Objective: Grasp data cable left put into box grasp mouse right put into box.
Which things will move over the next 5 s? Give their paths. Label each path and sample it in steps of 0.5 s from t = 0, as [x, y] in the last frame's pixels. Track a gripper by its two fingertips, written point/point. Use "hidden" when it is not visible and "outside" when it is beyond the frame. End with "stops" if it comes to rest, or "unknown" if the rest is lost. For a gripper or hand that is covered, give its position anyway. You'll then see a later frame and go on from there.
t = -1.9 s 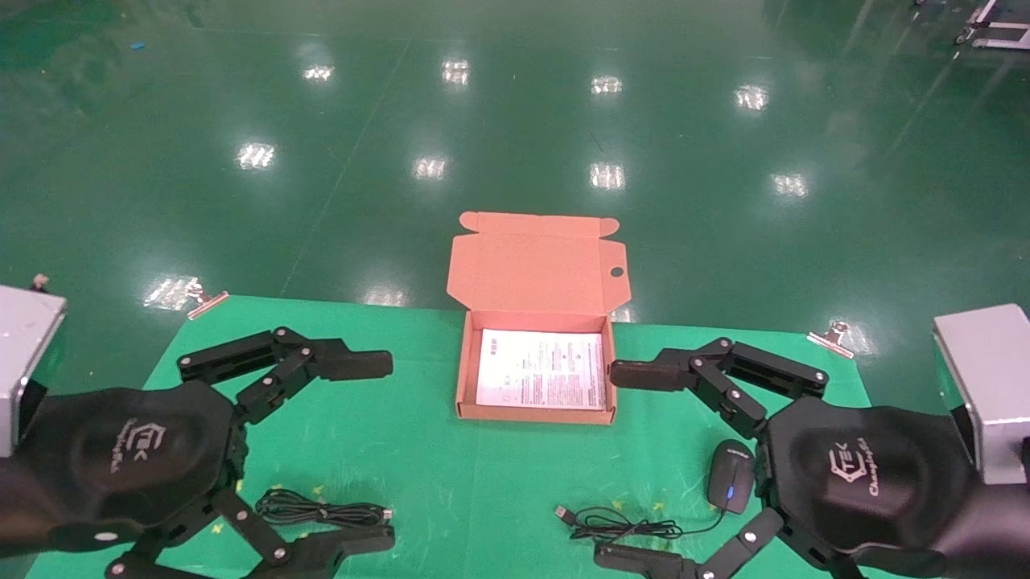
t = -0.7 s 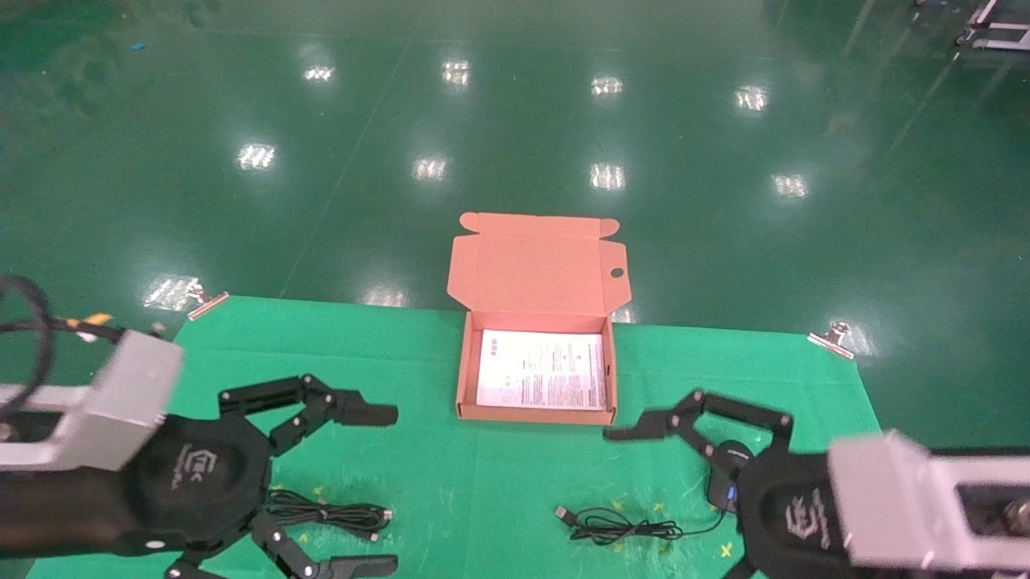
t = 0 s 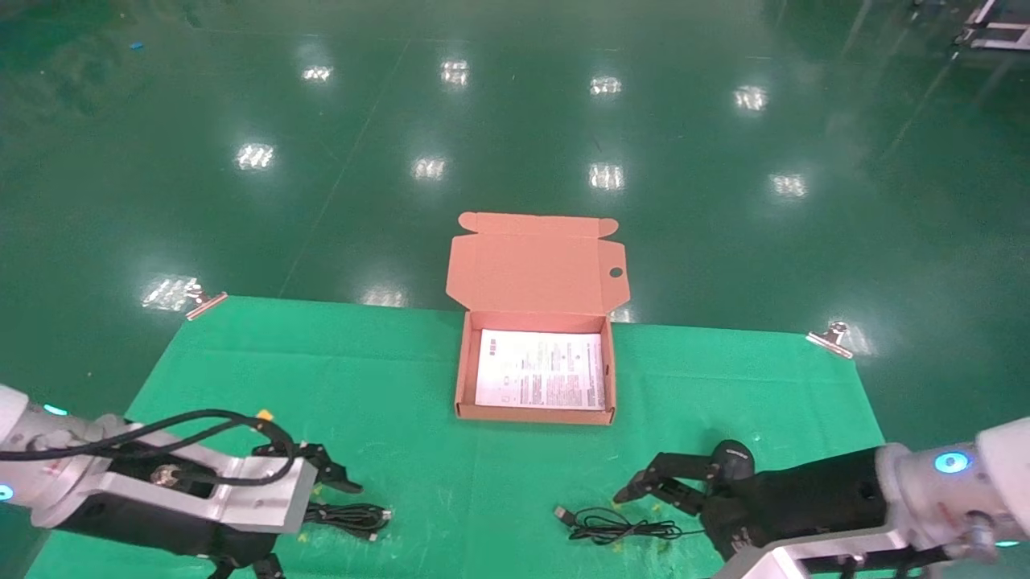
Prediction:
bundled black data cable: [324, 513] [324, 513] [324, 513] [324, 513] [324, 513] [324, 512] [325, 510] [319, 502] [314, 294] [352, 201] [359, 209]
black wired mouse: [731, 476] [731, 476] [731, 476] [731, 476] [731, 476] [731, 476] [731, 476] [727, 473] [669, 333] [576, 228] [546, 217]
robot's left gripper: outside/[356, 506] [306, 567]/[331, 492] [319, 555]/[331, 487] [316, 551]/[323, 487] [315, 547]/[319, 486] [319, 541]/[322, 493] [323, 529]/[325, 507] [317, 488]/[318, 479] [317, 318]/[317, 310] [348, 222]/[347, 213] [357, 219]/[356, 210]
robot's right gripper: outside/[637, 508] [707, 562]/[663, 500] [683, 571]/[653, 504] [663, 561]/[643, 496] [661, 550]/[645, 488] [657, 542]/[645, 495] [651, 530]/[646, 509] [668, 475]/[667, 470] [664, 268]/[665, 264] [560, 138]/[561, 133] [525, 126]/[526, 121]

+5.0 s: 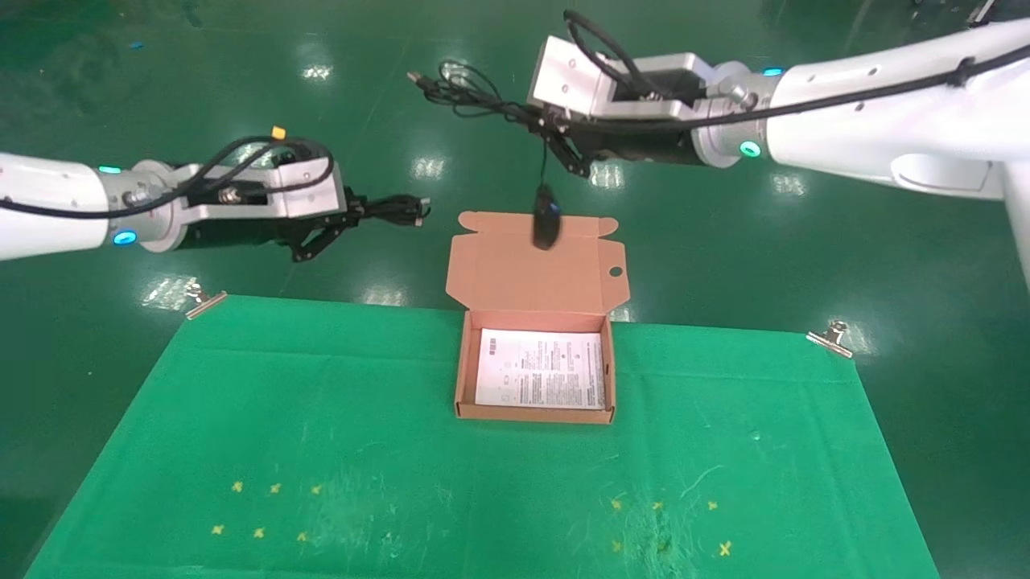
bundled black data cable: [359, 209] [346, 261] [343, 265] [343, 264] [351, 270] [418, 318] [480, 347] [518, 349] [518, 346] [513, 368] [513, 369]
black wired mouse: [546, 217] [523, 281] [539, 343] [509, 388] [512, 391] [523, 392] stops
robot's left gripper: [357, 219]/[356, 210] [344, 265]/[343, 256] [338, 273]/[337, 264] [338, 273]/[337, 265] [354, 285]/[353, 277] [420, 323]/[419, 315] [476, 350]/[476, 342] [506, 352]/[506, 345] [509, 353]/[509, 343] [495, 334]/[494, 310] [468, 283]/[459, 235]
robot's right gripper: [525, 126]/[526, 121] [518, 196]/[519, 191] [506, 271]/[506, 267] [520, 321]/[521, 317] [545, 337]/[546, 333] [587, 329]/[592, 312] [647, 324]/[661, 285] [675, 334]/[696, 279] [677, 336]/[700, 279] [681, 307]/[705, 248] [686, 277]/[711, 214]

